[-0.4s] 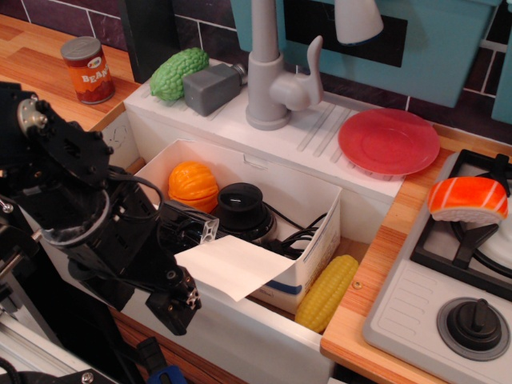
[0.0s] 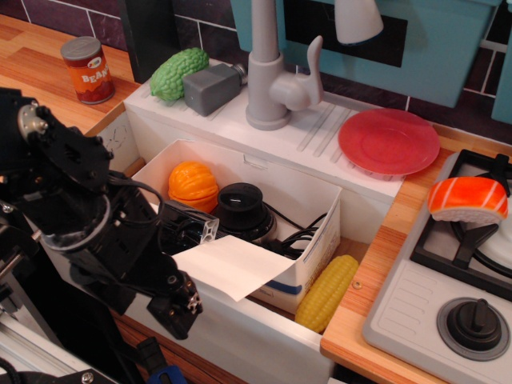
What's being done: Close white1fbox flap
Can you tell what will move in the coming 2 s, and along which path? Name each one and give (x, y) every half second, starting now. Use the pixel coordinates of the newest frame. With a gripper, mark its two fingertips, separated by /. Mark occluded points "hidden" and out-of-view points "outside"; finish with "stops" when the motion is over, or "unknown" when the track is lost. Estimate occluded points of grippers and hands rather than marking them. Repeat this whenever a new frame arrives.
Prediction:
white cardboard box flap: (174, 238) (179, 226) (194, 197) (215, 190) (230, 194)
black robot gripper: (182, 338)/(192, 322) (190, 307)/(201, 292) (214, 256)/(224, 241) (241, 221)/(252, 207) (259, 207)/(270, 194)

